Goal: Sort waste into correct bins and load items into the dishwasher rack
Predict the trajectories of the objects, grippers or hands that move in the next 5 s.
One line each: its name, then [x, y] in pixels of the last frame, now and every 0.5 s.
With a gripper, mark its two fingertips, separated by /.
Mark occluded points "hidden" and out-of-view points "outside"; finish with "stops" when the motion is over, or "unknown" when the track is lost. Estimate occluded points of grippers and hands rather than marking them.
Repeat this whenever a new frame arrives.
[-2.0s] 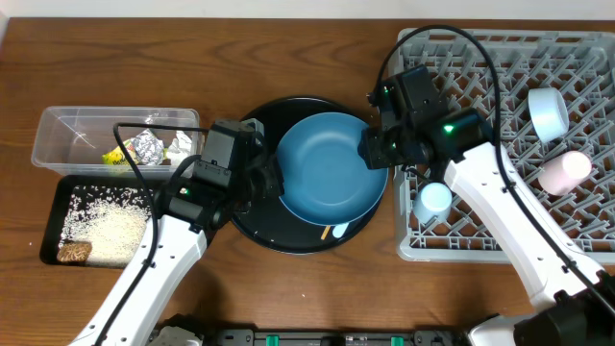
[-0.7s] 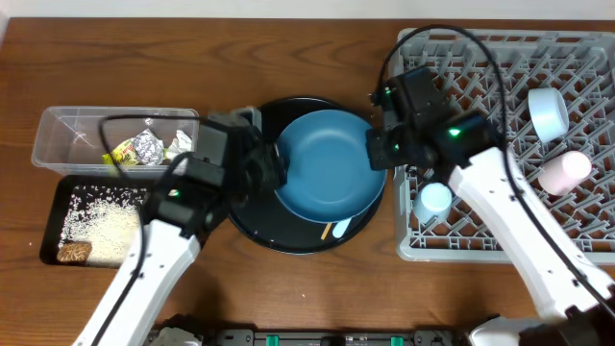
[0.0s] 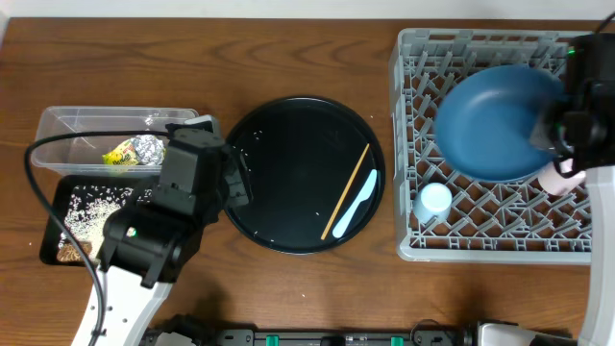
large blue plate: [500, 123] [544, 102] hidden [540, 62] [552, 78] [555, 77] [559, 73] [555, 94] [540, 91] [522, 74] [510, 73]
left gripper: [249, 179]/[240, 183] [262, 175]/[253, 179] [268, 174]/[258, 178] stops
right gripper: [534, 135]/[543, 137] [551, 84]/[560, 86] [552, 41]/[554, 44] [567, 39]/[558, 44] [579, 52]/[570, 57] [581, 51]/[572, 56] [585, 39]/[576, 45] [575, 52]/[566, 58] [558, 50]/[549, 56] [539, 37]/[530, 44] [525, 40]/[516, 47]

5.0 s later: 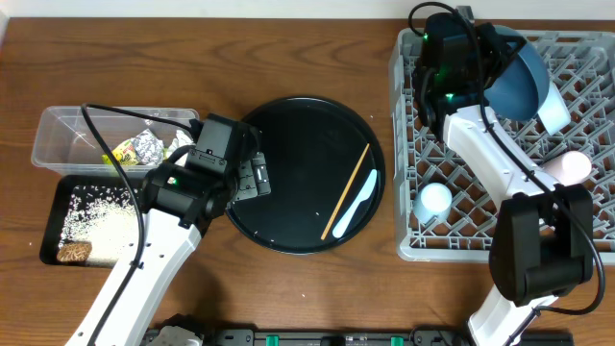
large blue plate: [510, 73] [494, 67] [488, 77] [571, 71] [563, 91] [543, 94] [534, 96] [511, 102] [498, 102] [485, 101] [477, 101]
right gripper: [525, 40]/[516, 47] [501, 43]/[492, 50] [510, 48]/[502, 55] [603, 44]/[595, 51] [590, 56]/[581, 62] [568, 62]/[559, 68] [554, 64]/[546, 70] [529, 40]/[495, 69] [559, 41]/[532, 72] [589, 43]/[569, 75] [608, 69]/[588, 88]

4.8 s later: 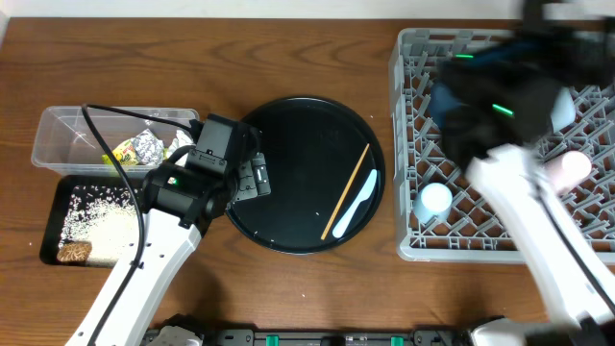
right gripper: [607, 43]/[591, 77] [610, 108]/[583, 104] outside outside [392, 140]/[415, 142] [377, 153]/[403, 157] [352, 173]/[382, 181] [327, 194]/[362, 206] [332, 195]/[366, 210] [333, 199]/[366, 218] [334, 201]/[364, 217]

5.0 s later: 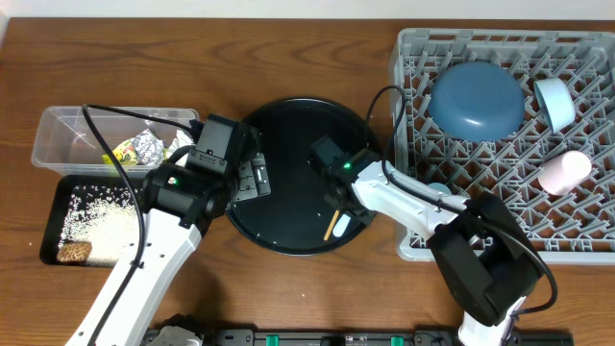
light blue plastic knife: [355, 203] [366, 205] [364, 210] [319, 221] [319, 221] [317, 219] [325, 205] [338, 190] [400, 178] [468, 178] [502, 186]
wooden chopstick: [346, 191] [341, 189] [327, 183] [287, 170] [274, 166] [273, 163] [250, 167] [243, 174] stops
right gripper: [334, 201]/[364, 217] [395, 189]/[412, 197] [443, 177]/[451, 179] [424, 172]/[435, 177] [341, 193]/[362, 205] [306, 215]/[328, 224] [318, 205]/[329, 209] [333, 189]/[341, 190] [397, 183]/[404, 183] [465, 181]/[473, 181] [499, 180]/[506, 180]

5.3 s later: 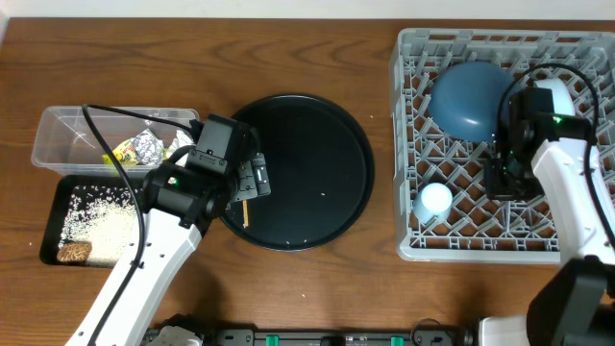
light blue plastic knife: [501, 185] [501, 179] [493, 179] [486, 179] stops
left gripper: [268, 174]/[258, 178] [268, 174]/[258, 178] [268, 174]/[258, 178] [268, 174]/[258, 178] [268, 174]/[258, 178] [268, 174]/[258, 178] [266, 174]/[256, 178] [259, 174]/[245, 176] [262, 171]/[239, 171] [253, 170]/[234, 171] [247, 172]/[237, 173]
right gripper: [497, 180]/[504, 180] [495, 170]/[503, 170] [491, 166]/[506, 166] [487, 161]/[509, 162] [457, 146]/[479, 148] [415, 138]/[436, 140] [344, 183]/[362, 182] [342, 192]/[359, 188] stops

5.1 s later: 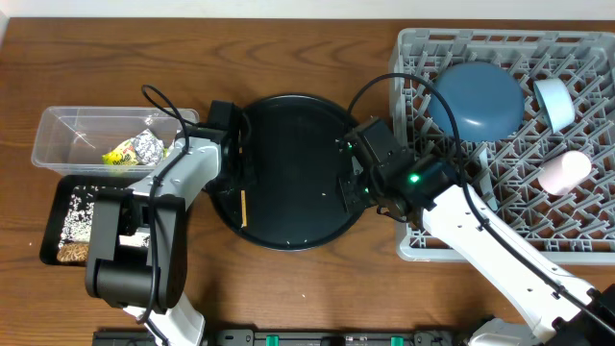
wooden chopstick: [242, 174] [263, 169] [284, 164] [305, 160] [313, 154] [315, 152] [315, 147] [314, 141] stops
left gripper: [246, 173]/[238, 173] [266, 173]/[260, 174] [286, 172]/[282, 175] [306, 172]/[304, 176] [313, 169]/[312, 172] [314, 166]/[313, 170] [315, 161]/[314, 165] [315, 157]/[314, 160] stops
right gripper: [342, 192]/[359, 188] [343, 179]/[356, 180] [343, 165]/[352, 172] [344, 152]/[348, 164] [326, 150]/[333, 159] [313, 147]/[323, 154] [313, 142]/[322, 149] [313, 137]/[321, 145] [315, 131]/[321, 137] [314, 131]/[318, 138] [310, 134]/[314, 143]

